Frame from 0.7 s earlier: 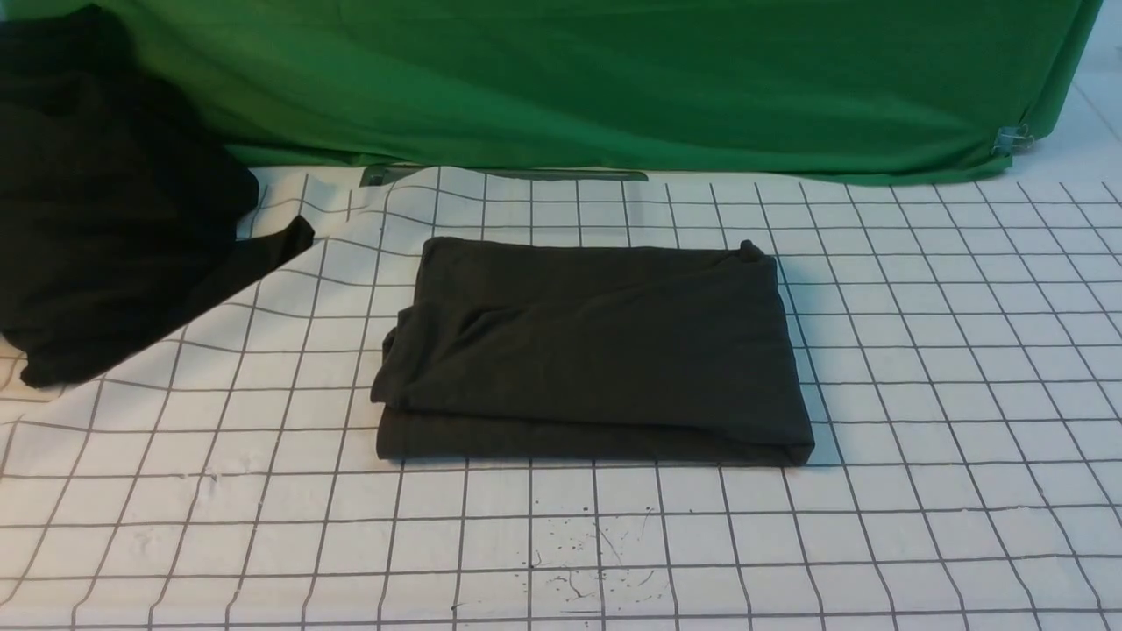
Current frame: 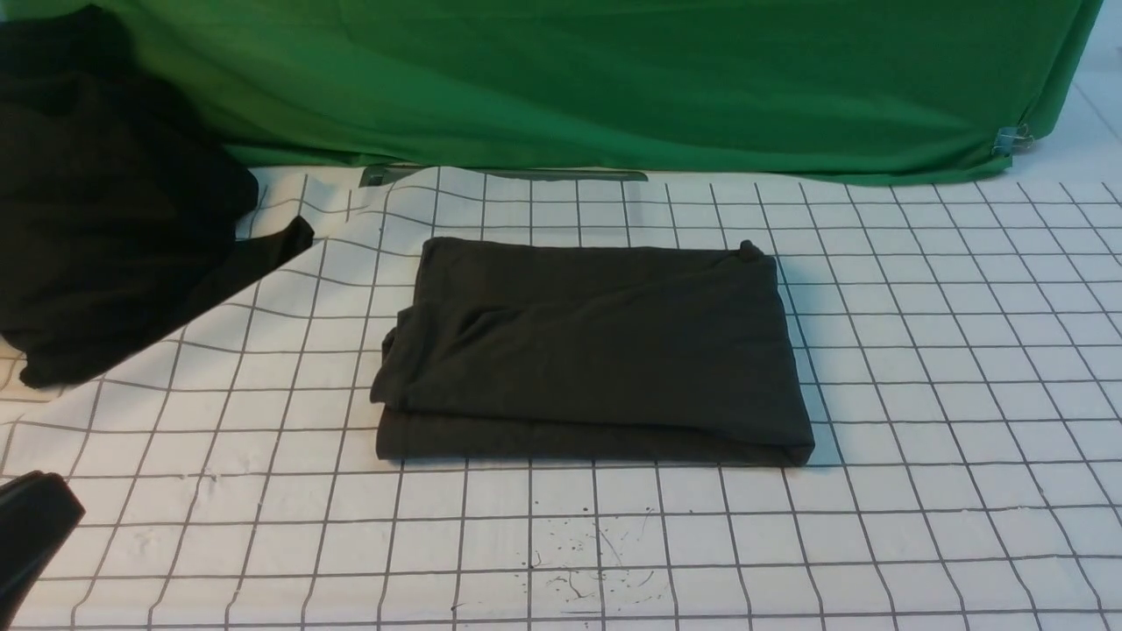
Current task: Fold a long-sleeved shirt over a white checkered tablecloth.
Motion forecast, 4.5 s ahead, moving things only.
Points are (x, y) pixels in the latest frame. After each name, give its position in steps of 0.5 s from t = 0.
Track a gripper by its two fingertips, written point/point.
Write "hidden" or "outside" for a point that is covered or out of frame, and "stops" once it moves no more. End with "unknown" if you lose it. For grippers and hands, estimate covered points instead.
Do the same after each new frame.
robot's left gripper: (44, 494)/(44, 494) (37, 497)/(37, 497) (31, 579)/(32, 579) (20, 574)/(22, 575) stops

